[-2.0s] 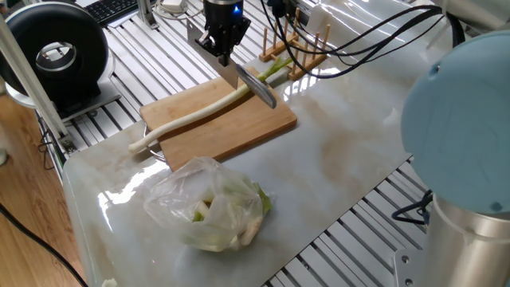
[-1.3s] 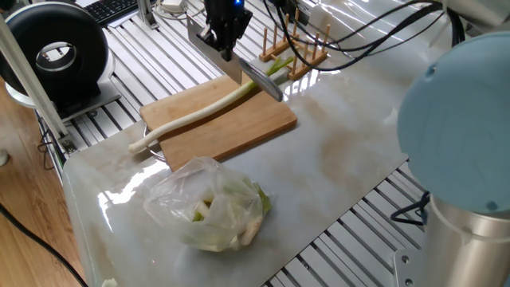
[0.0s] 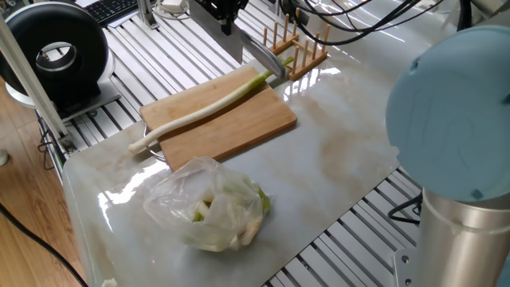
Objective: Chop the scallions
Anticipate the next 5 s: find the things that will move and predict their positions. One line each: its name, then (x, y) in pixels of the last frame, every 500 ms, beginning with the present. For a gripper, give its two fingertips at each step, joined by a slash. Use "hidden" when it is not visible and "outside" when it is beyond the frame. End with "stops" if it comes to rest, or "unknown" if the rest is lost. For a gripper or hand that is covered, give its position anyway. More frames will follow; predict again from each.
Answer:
steel cleaver: (233, 40) (230, 42) (225, 45) (221, 65) (219, 79) (220, 89) (222, 95) (222, 96) stops
gripper: (229, 34)/(229, 34) (225, 33)/(225, 33) (219, 38)/(220, 38) (211, 54)/(211, 54) (207, 67)/(207, 67) (208, 77)/(208, 77) (210, 84)/(210, 83) (210, 85)/(210, 85) stops

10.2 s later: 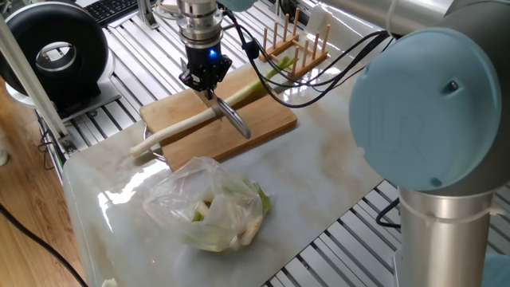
steel cleaver: (222, 108) (217, 106) (217, 104) (217, 104) (218, 105) (222, 105) (224, 106) (226, 108) (228, 110) stops
gripper: (203, 95)/(204, 95) (204, 94)/(204, 94) (205, 92)/(206, 92) (207, 92)/(207, 92) (208, 94)/(208, 93) (211, 96)/(212, 96) (213, 98)/(214, 98) (214, 101)/(214, 101) (217, 102)/(217, 101) (219, 105)/(220, 105) (221, 106)/(221, 106)

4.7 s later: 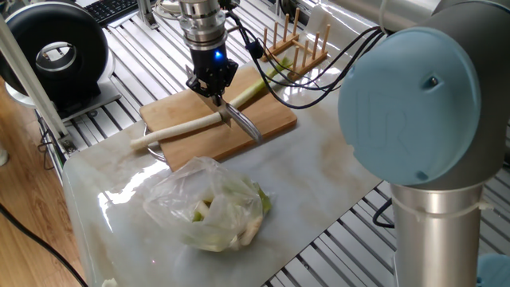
gripper: (220, 105)/(220, 105) (220, 105)/(220, 105) (219, 107)/(220, 107) (219, 103)/(219, 103) (216, 99)/(217, 99) (214, 97)/(214, 97) (213, 96)/(214, 96) (213, 95)/(214, 95) (216, 96)/(217, 96) (220, 97)/(221, 97) (223, 101)/(223, 101)

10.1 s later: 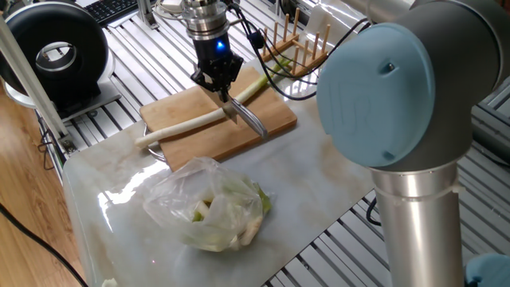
steel cleaver: (233, 108) (231, 102) (229, 96) (228, 90) (227, 83) (226, 76) (238, 71) (251, 67) (259, 64) (257, 56) (254, 48)
gripper: (225, 101)/(225, 100) (224, 96)/(225, 95) (222, 91)/(222, 90) (218, 84)/(219, 84) (214, 76)/(214, 76) (217, 68)/(218, 68) (232, 63)/(232, 62) (246, 61)/(246, 61) (255, 59)/(256, 59) (252, 50)/(253, 49) (251, 43)/(251, 43)

